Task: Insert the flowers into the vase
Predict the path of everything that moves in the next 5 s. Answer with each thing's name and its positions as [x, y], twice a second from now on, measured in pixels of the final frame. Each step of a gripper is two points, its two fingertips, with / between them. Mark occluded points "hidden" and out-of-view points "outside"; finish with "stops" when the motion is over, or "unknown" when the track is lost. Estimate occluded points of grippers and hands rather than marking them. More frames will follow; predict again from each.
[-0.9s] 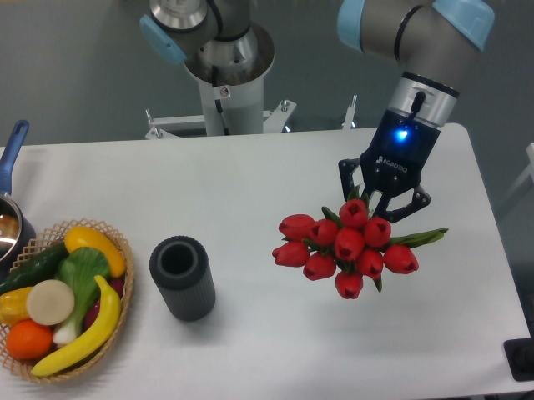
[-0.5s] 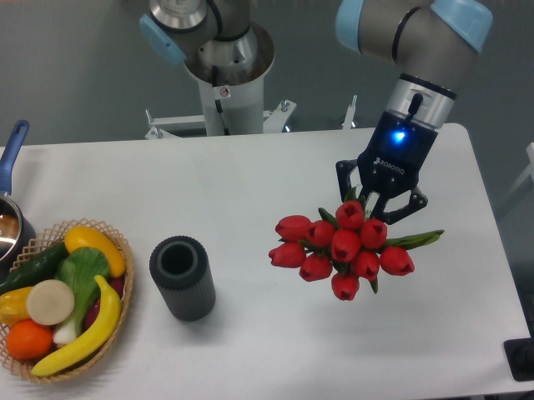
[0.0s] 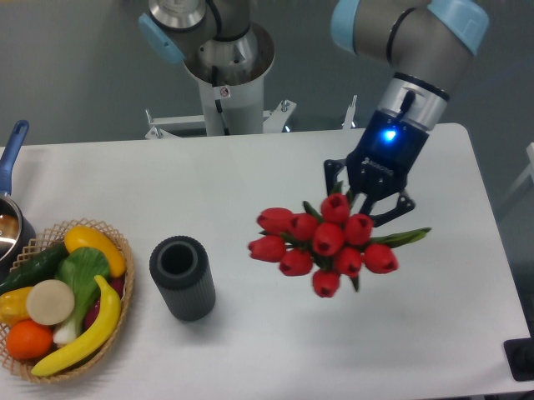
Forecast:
red tulip bouquet: [327, 242] [235, 233] [161, 208] [116, 193] [110, 191] [120, 194] [134, 210] [147, 226] [158, 236] [168, 246] [169, 248]
gripper: [346, 244]/[335, 238] [270, 253]/[260, 245] [190, 247]/[182, 237] [146, 237]/[139, 226] [135, 234]/[129, 223] [145, 236]/[138, 226] [157, 247]/[150, 236] [162, 255]/[155, 244] [175, 259]/[168, 247] [178, 265]/[170, 254] [177, 265]/[170, 254]

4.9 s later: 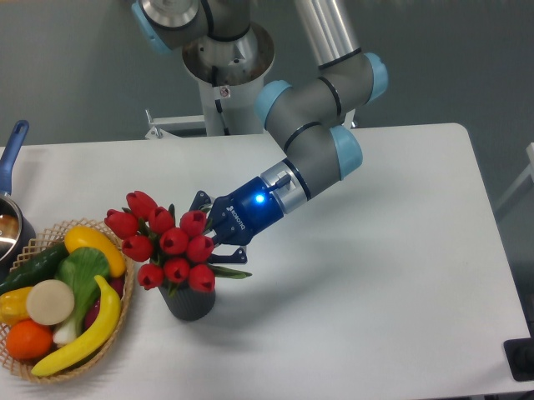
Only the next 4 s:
red tulip bouquet: [169, 248] [169, 248] [174, 251] [180, 252] [183, 254] [182, 254] [179, 253] stops
gripper: [178, 266]/[170, 254] [177, 265]/[169, 253] [180, 268]/[171, 255] [192, 276]/[171, 243] [204, 279]/[175, 235] [226, 274]/[193, 232] [236, 263]/[201, 223] [301, 247]/[262, 217] [387, 207]/[339, 186]

